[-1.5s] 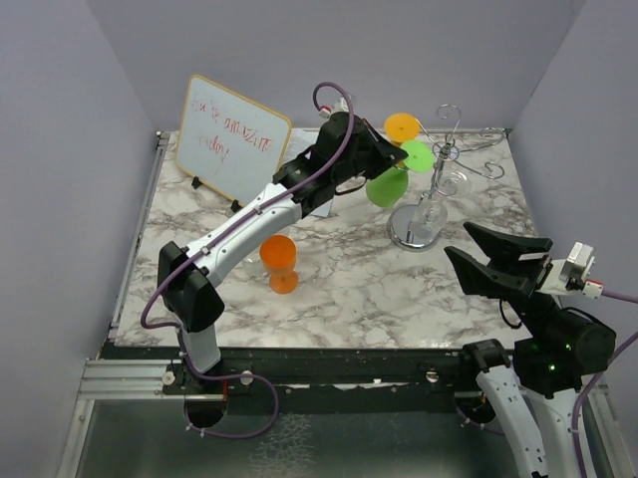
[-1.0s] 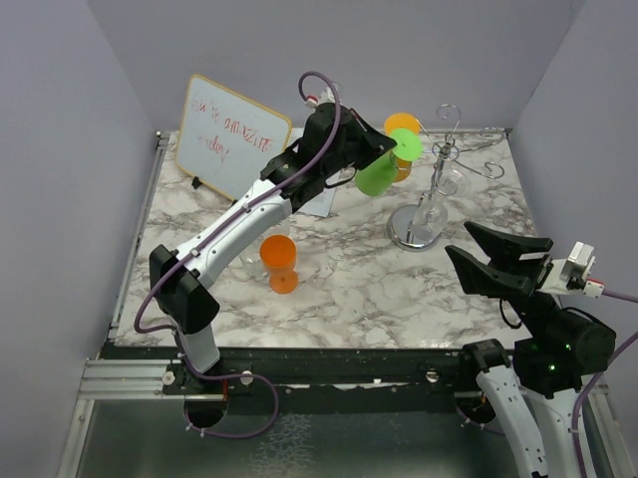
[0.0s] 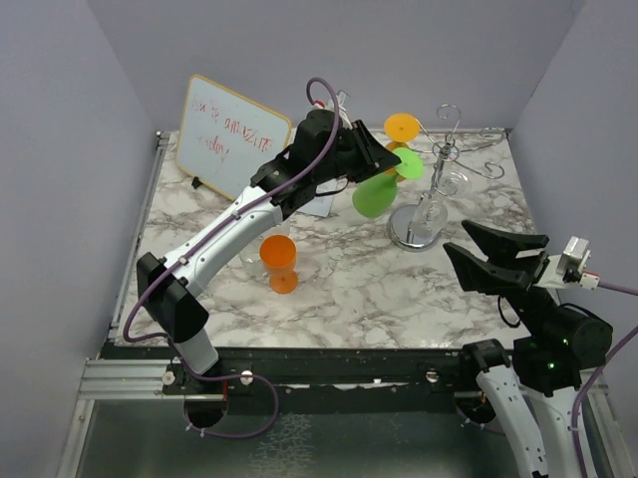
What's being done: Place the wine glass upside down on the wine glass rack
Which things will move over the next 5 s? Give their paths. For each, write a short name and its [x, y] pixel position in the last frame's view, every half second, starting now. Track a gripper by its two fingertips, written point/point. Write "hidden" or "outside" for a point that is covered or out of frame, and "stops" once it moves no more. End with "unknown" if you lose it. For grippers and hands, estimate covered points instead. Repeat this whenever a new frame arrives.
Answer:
clear wine glass: [279, 237] hidden hidden [279, 237] [279, 237] [284, 233] [337, 256] [358, 260] [381, 273] [391, 283] [402, 285]
robot's left gripper: [393, 162]/[399, 159] [356, 177]/[377, 173] [287, 216]/[321, 217] [278, 209]/[299, 208] [281, 216]/[290, 215] [300, 220]/[300, 220] [343, 243]/[343, 243] [363, 253]/[363, 253] [382, 273]/[382, 273] [398, 287]/[398, 287] [405, 291]/[405, 291]
robot's right gripper: [449, 240]/[465, 220] [443, 234]/[460, 215] [434, 223]/[448, 211] [434, 222]/[445, 212] [434, 222]/[445, 213] [438, 221]/[446, 215] [433, 244]/[438, 245] [421, 274]/[426, 290] [410, 278]/[408, 296] stops

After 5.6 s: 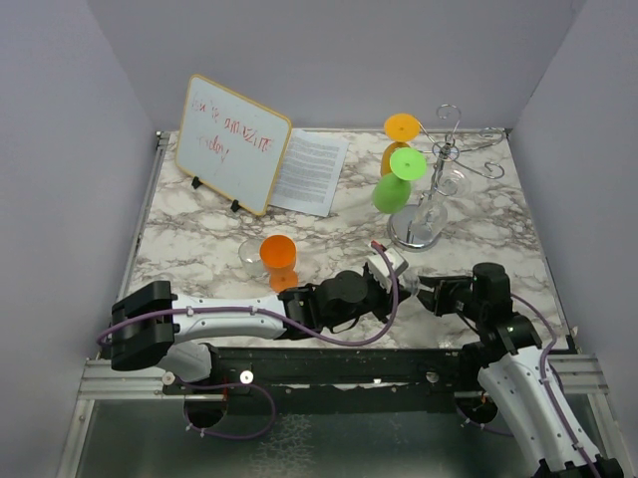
clear wine glass: [409, 285] [414, 286] [423, 283] [437, 267] [424, 267] [420, 260] [416, 261] [415, 257] [406, 250] stops
robot's left gripper: [410, 291]/[410, 291] [398, 283]/[418, 303] [385, 267]/[413, 292] [394, 253]/[421, 278] [390, 226]/[414, 237] [393, 235]/[407, 235] [407, 246]/[412, 245] [410, 248]/[410, 248] [404, 245]/[404, 245] stops
robot's right gripper: [412, 277]/[411, 287] [415, 279]/[415, 280] [436, 265]/[436, 266] [453, 245]/[453, 245] [428, 246]/[429, 246] [415, 255]/[415, 255] [409, 260]/[409, 259] [403, 270]/[411, 251] [410, 279]/[420, 255] [419, 243]/[431, 239] [411, 246]/[415, 245]

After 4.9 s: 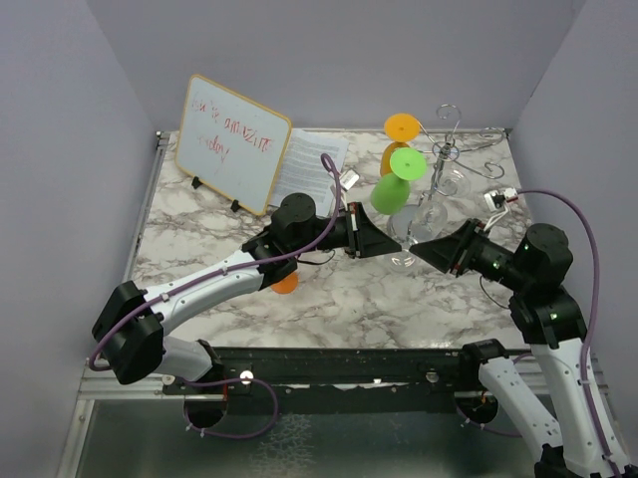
clear wine glass: [404, 251] [404, 252] [417, 265] [459, 260] [484, 243] [496, 227] [506, 202] [513, 159] [497, 123] [486, 126] [479, 135]
robot's left gripper: [401, 246]/[401, 246] [402, 246]/[402, 246] [376, 237]/[392, 244] [341, 231]/[367, 236] [340, 236]/[366, 240] [339, 240]/[365, 244] [338, 241]/[364, 245] [335, 235]/[362, 239] [332, 235]/[360, 238] stops
robot's right gripper: [412, 246]/[416, 246] [406, 246]/[406, 246] [420, 257]/[420, 257] [463, 248]/[463, 249] [488, 221]/[489, 222] [503, 201]/[503, 201] [513, 200]/[513, 201] [531, 143]/[531, 143] [503, 110]/[503, 110] [489, 110]/[489, 110] [484, 119]/[484, 120]

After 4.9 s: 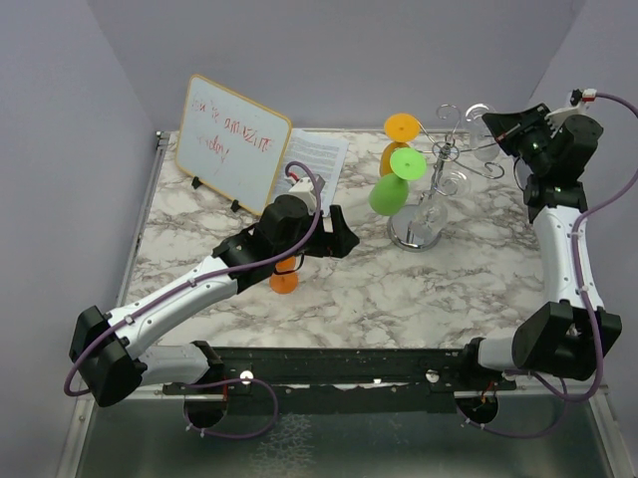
clear wine glass: [481, 131] [473, 145] [496, 139] [491, 142] [486, 146] [481, 148] [478, 150] stops
orange wine glass: [280, 262] [280, 262] [280, 262] [280, 262] [280, 262] [280, 262] [280, 262] [280, 263] [297, 243] [298, 197] [299, 161]
robot's left gripper: [330, 235]/[357, 239] [330, 236]/[357, 239] [330, 236]/[357, 239] [329, 236]/[357, 238] [329, 236]/[357, 239] [317, 232]/[347, 237] [291, 235]/[313, 240] [293, 261]/[305, 265] [313, 256]/[313, 256] [291, 199]/[291, 199] [301, 173]/[301, 173]
robot's right gripper: [486, 116]/[486, 117] [480, 129]/[480, 129] [503, 124]/[504, 124] [499, 124]/[499, 125] [495, 119]/[504, 128] [500, 117]/[516, 131] [511, 168]/[529, 183] [497, 189]/[511, 204] [500, 180]/[516, 195] [472, 170]/[491, 176] [457, 149]/[470, 143]

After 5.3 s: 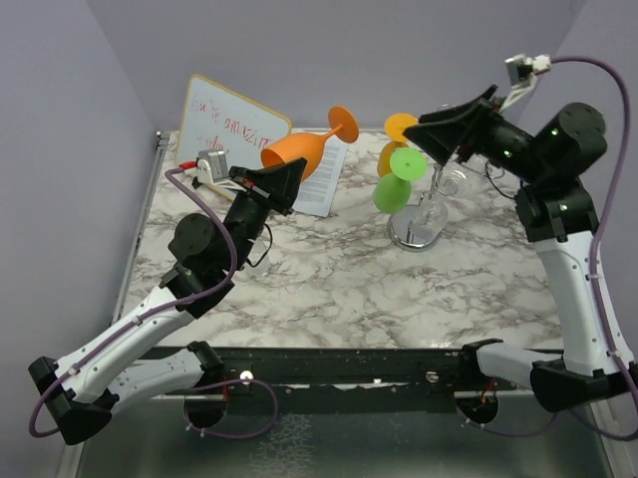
orange wine glass: [307, 146] [298, 145] [287, 147] [291, 155] [307, 166] [306, 204] [310, 199] [313, 197] [320, 188] [323, 179] [313, 173]
robot's left gripper: [304, 158]/[304, 158] [289, 153]/[289, 153] [278, 161]/[278, 161] [275, 164]/[275, 164] [253, 179]/[278, 176] [291, 153]/[321, 149] [319, 163]/[335, 160] [320, 153]/[329, 148] [327, 151]/[327, 151] [322, 156]/[322, 156] [310, 152]/[310, 152]
robot's right gripper: [408, 129]/[421, 118] [337, 133]/[356, 120] [328, 128]/[337, 120] [324, 115]/[324, 115] [341, 130]/[342, 129] [331, 165]/[331, 165] [337, 163]/[337, 162] [337, 165]/[337, 165] [335, 169]/[338, 161] [333, 196]/[349, 157] [311, 139]/[334, 117]

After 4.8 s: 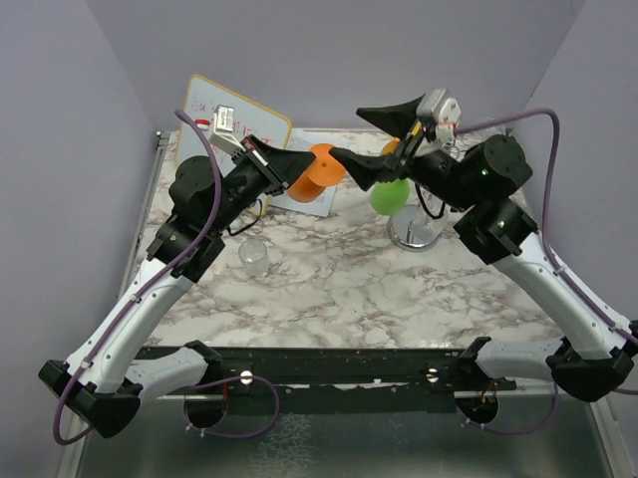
orange wine glass: [315, 173] [309, 173] [327, 150] [360, 108] [390, 90] [416, 111] [425, 118] [431, 121] [437, 128] [452, 128] [455, 122]
robot's left gripper: [313, 153]/[313, 153] [307, 153]/[307, 153] [300, 157]/[307, 154] [280, 168]/[305, 156] [294, 192]/[320, 183] [295, 199]/[321, 189] [294, 200]/[320, 190] stops
robot's right gripper: [331, 149]/[355, 112] [311, 156]/[323, 148] [325, 157]/[325, 157] [357, 100]/[357, 100] [392, 72]/[393, 72] [419, 94]/[420, 94] [433, 92]/[433, 92] [439, 97]/[439, 97] [441, 107]/[441, 107] [458, 105]/[459, 105] [462, 100]/[462, 101]

